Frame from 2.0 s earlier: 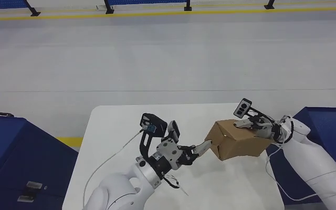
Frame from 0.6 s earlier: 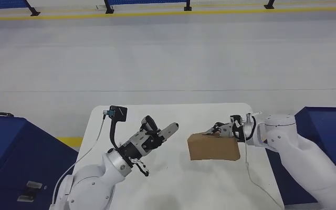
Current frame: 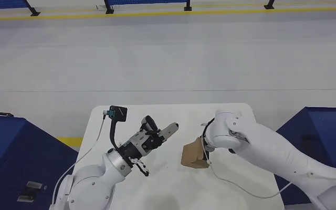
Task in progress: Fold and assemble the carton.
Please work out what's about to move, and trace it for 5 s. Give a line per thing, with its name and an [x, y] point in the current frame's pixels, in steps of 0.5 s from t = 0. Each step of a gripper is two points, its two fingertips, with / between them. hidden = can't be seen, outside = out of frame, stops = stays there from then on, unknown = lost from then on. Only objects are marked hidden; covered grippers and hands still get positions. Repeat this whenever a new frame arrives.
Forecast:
brown cardboard carton: [196, 153] [187, 152] [183, 153] stops
robot's left gripper: [156, 119]/[179, 126] [156, 119]/[179, 126] [156, 119]/[179, 126] [156, 119]/[179, 126] [156, 119]/[179, 126] [160, 137]/[194, 142] [170, 144]/[204, 147] [168, 163]/[200, 164] [166, 161]/[199, 162] [165, 161]/[198, 162] [155, 168]/[186, 163]
robot's right gripper: [200, 147]/[200, 147] [190, 145]/[190, 145] [181, 126]/[180, 150] [191, 103]/[192, 136] [194, 99]/[191, 132] [199, 81]/[208, 95] [196, 85]/[210, 93] [190, 121]/[206, 100] [190, 120]/[206, 100] [191, 123]/[206, 103] [194, 134]/[202, 109]

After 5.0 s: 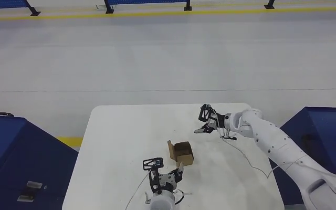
robot's left gripper: [155, 168]/[186, 163] [157, 169]/[188, 166] [162, 164]/[192, 159] [160, 162]/[189, 155] [158, 162]/[187, 155] [157, 162]/[186, 155] [157, 161]/[185, 155] [155, 163]/[184, 156] [159, 160]/[188, 154] [131, 158]/[164, 147] [144, 161]/[174, 153]
robot's right gripper: [194, 134]/[202, 109] [187, 138]/[192, 113] [184, 143]/[186, 118] [183, 146]/[183, 120] [183, 151]/[181, 124] [182, 153]/[180, 127] [181, 154]/[179, 127] [181, 154]/[179, 127] [179, 152]/[177, 125] [192, 144]/[195, 119] [194, 150]/[198, 125]

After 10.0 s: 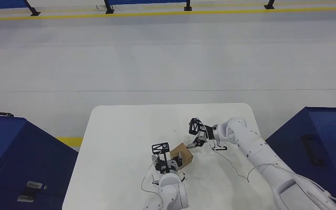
robot's right gripper: [187, 150]/[190, 125] [187, 149]/[190, 125] [188, 150]/[191, 125] [189, 155]/[191, 129] [189, 154]/[191, 129] [191, 156]/[192, 130] [192, 158]/[192, 132] [191, 157]/[191, 131] [191, 150]/[193, 125] [186, 152]/[189, 127] [185, 152]/[188, 128]

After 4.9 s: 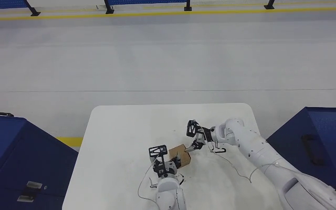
brown cardboard carton: [180, 156] [179, 155] [178, 154] [178, 154] [178, 154] [178, 154] [178, 154] [178, 154] [179, 153] [179, 151] [178, 149]
robot's left gripper: [153, 158]/[182, 152] [158, 152]/[189, 149] [161, 146]/[193, 146] [156, 129]/[187, 145] [151, 127]/[180, 147] [163, 133]/[178, 162] [164, 144]/[178, 170] [167, 144]/[179, 168] [170, 143]/[182, 168] [171, 143]/[181, 165] [170, 142]/[181, 160]
robot's right gripper: [186, 153]/[189, 129] [185, 153]/[188, 128] [184, 145]/[188, 121] [189, 137]/[201, 119] stops

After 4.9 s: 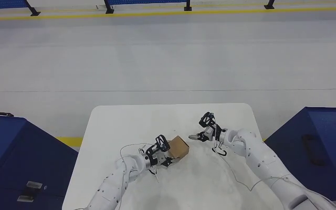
brown cardboard carton: [177, 149] [178, 153] [179, 157] [171, 152] stops
robot's left gripper: [170, 142]/[181, 161] [176, 148]/[183, 162] [173, 157]/[180, 160] [158, 146]/[167, 147] [157, 132]/[167, 138] [173, 139]/[173, 139] [176, 143]/[176, 143] stops

